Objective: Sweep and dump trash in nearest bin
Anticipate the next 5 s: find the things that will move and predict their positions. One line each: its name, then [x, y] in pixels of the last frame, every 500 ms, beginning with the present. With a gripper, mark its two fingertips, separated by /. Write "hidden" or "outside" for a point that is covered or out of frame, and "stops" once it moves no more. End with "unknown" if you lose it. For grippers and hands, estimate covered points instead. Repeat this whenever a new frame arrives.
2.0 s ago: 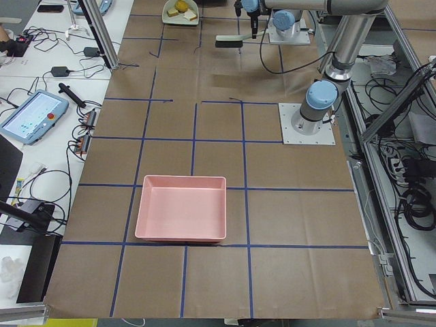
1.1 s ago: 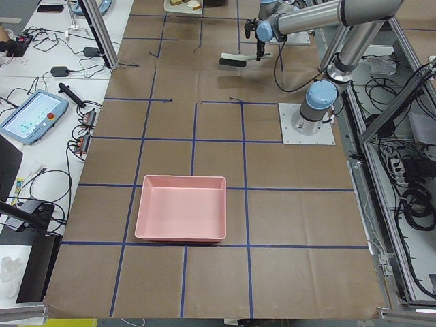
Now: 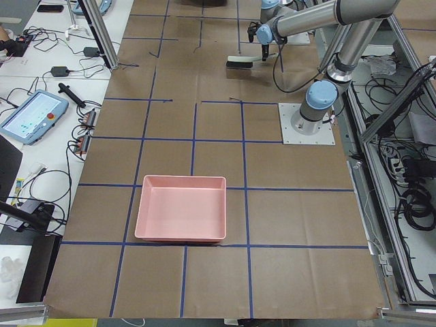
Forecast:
robot's left gripper: [264, 61]/[264, 58] [266, 63]/[266, 60] [267, 64]/[266, 61] [267, 65]/[267, 62] [267, 66]/[266, 62] [266, 66]/[266, 63] [266, 67]/[265, 63] [263, 67]/[261, 58] [243, 58]/[244, 47] [227, 58]/[229, 46] [214, 65]/[216, 52]

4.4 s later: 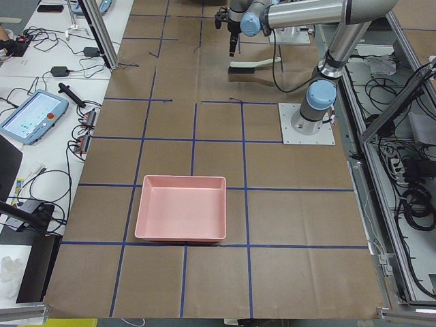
pale green dustpan: hidden hidden hidden hidden hidden hidden hidden hidden [178, 1] [176, 12] [175, 23]
robot's left gripper: [231, 57]/[232, 45] [215, 64]/[218, 51] [212, 67]/[215, 53] [208, 63]/[212, 50] [206, 53]/[210, 40] [207, 54]/[211, 41] [207, 55]/[211, 42] [208, 55]/[211, 42] [209, 55]/[212, 42] [217, 55]/[219, 42] [224, 56]/[226, 43]
robot's right gripper: outside outside outside outside outside outside outside outside outside outside [197, 23]/[195, 19]

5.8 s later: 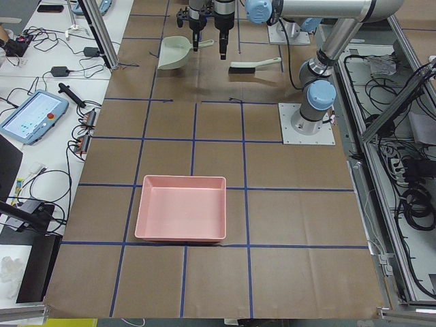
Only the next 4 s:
pale green dustpan: [177, 52] [175, 60] [174, 62] stops
robot's right gripper: [196, 52]/[196, 48] [193, 61]/[194, 57] [194, 64]/[194, 60] [192, 65]/[193, 61] [191, 65]/[191, 61] [189, 63]/[190, 54] [189, 47]/[191, 37] [193, 19]/[195, 9] [202, 1]/outside

